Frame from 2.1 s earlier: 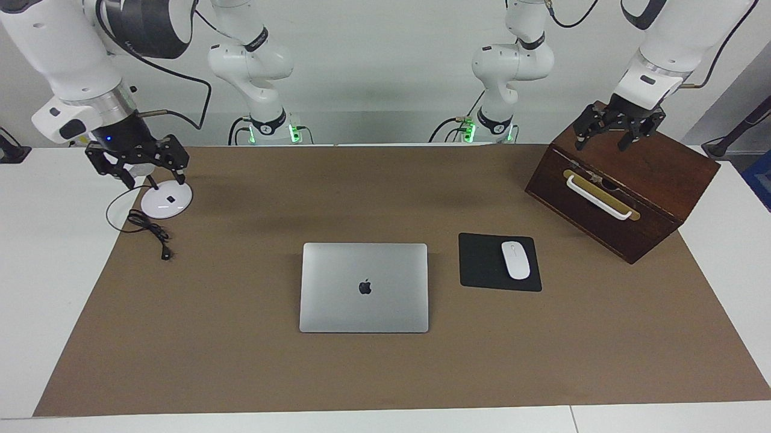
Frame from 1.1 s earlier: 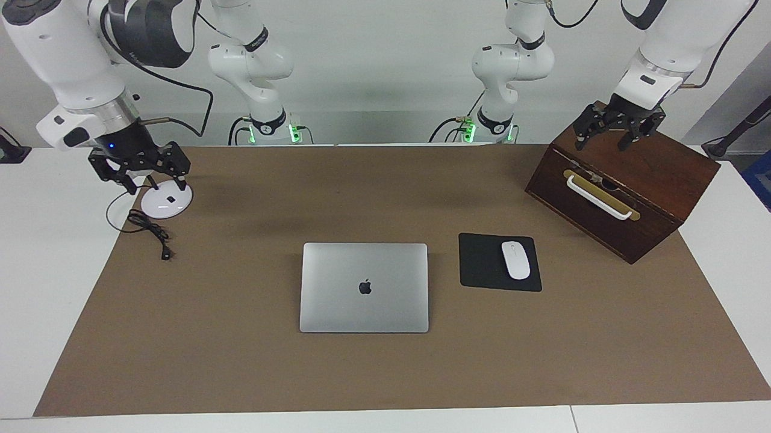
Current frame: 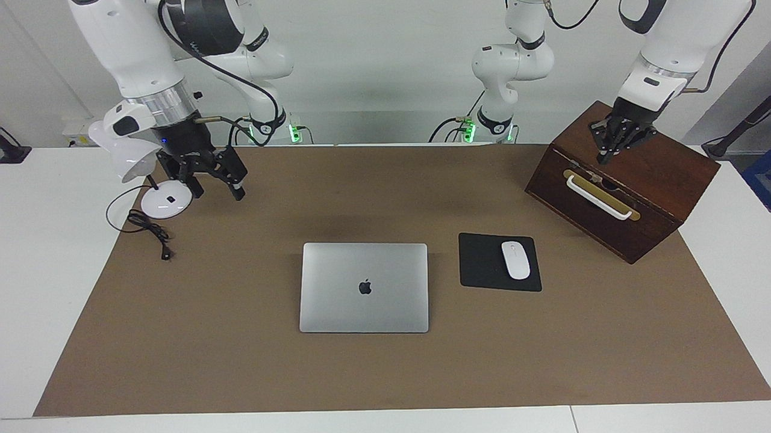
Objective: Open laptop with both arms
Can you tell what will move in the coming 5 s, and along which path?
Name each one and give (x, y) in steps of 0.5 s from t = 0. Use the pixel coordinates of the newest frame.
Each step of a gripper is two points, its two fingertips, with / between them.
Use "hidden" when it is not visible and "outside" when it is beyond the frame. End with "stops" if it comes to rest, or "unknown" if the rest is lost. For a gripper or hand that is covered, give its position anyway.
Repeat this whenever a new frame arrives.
robot's left gripper: (603, 161)/(603, 161) (599, 176)/(599, 176) (550, 200)/(551, 200) (491, 204)/(491, 204) (461, 208)/(462, 208) (443, 221)/(443, 221) (435, 232)/(435, 232) (427, 242)/(427, 242) (422, 252)/(422, 252) (420, 258)/(421, 258) (420, 260)/(421, 260)
robot's right gripper: (201, 196)/(240, 198) (256, 201)/(289, 204) (293, 213)/(316, 217) (329, 217)/(344, 221) (349, 224)/(359, 227) (364, 221)/(372, 222) (371, 224)/(378, 226) (373, 219)/(378, 223) (368, 218)/(372, 222) (364, 220)/(368, 225) (359, 224)/(363, 230)

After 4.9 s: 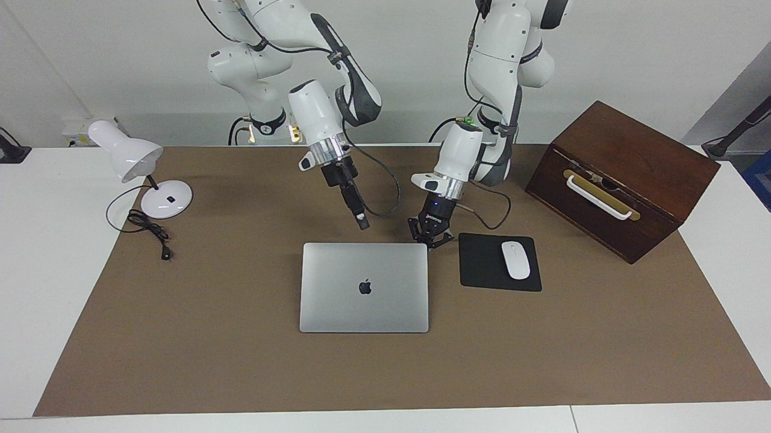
robot's right gripper: (360, 223)/(365, 229) (355, 228)/(360, 236) (353, 231)/(357, 239) (351, 237)/(356, 246) (354, 241)/(359, 251) (358, 248)/(363, 258) (357, 252)/(362, 262) (359, 258)/(364, 270) (362, 263)/(367, 277) (355, 267)/(360, 284) (344, 273)/(350, 292)

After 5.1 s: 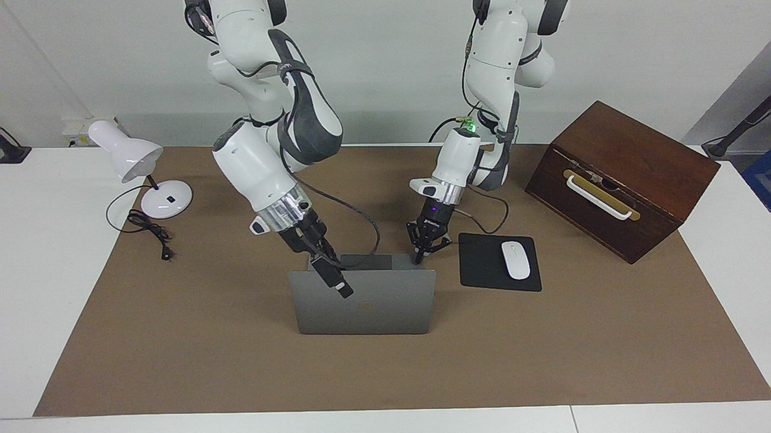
robot's left gripper: (419, 264)/(419, 264) (419, 264)/(419, 264) (419, 264)/(419, 264) (419, 264)/(419, 264) (419, 264)/(419, 264) (417, 264)/(418, 264) (415, 262)/(416, 262) (433, 248)/(434, 248) (483, 238)/(483, 238) (537, 227)/(543, 228) (555, 199)/(592, 203)
robot's right gripper: (342, 275)/(348, 294) (327, 283)/(333, 304) (325, 287)/(332, 308) (325, 287)/(332, 308) (326, 274)/(335, 294) (293, 220)/(305, 238) (206, 162)/(234, 168) (133, 141)/(181, 138) (115, 137)/(167, 131) (123, 138)/(175, 132) (116, 153)/(167, 150)

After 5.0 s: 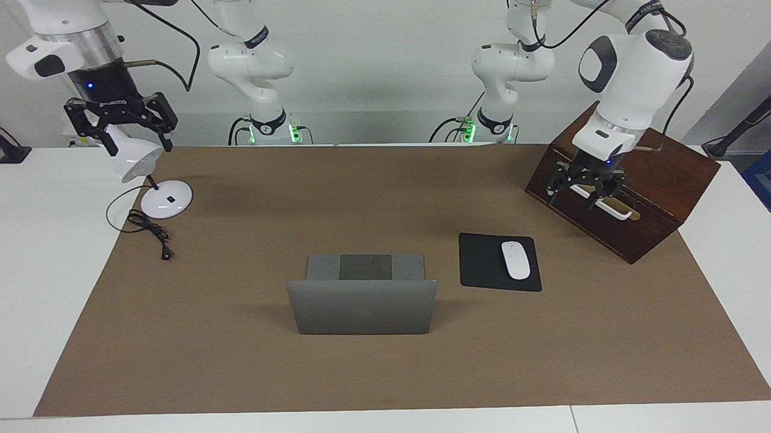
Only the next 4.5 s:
robot's left gripper: (553, 202)/(587, 206) (581, 174)/(622, 177) (588, 157)/(630, 159) stops
robot's right gripper: (117, 153)/(167, 149) (130, 162)/(177, 160) (133, 160)/(179, 160) (136, 161)/(181, 161) (137, 161)/(182, 162) (133, 151)/(178, 151) (137, 154)/(181, 154) (142, 162)/(186, 162) stops

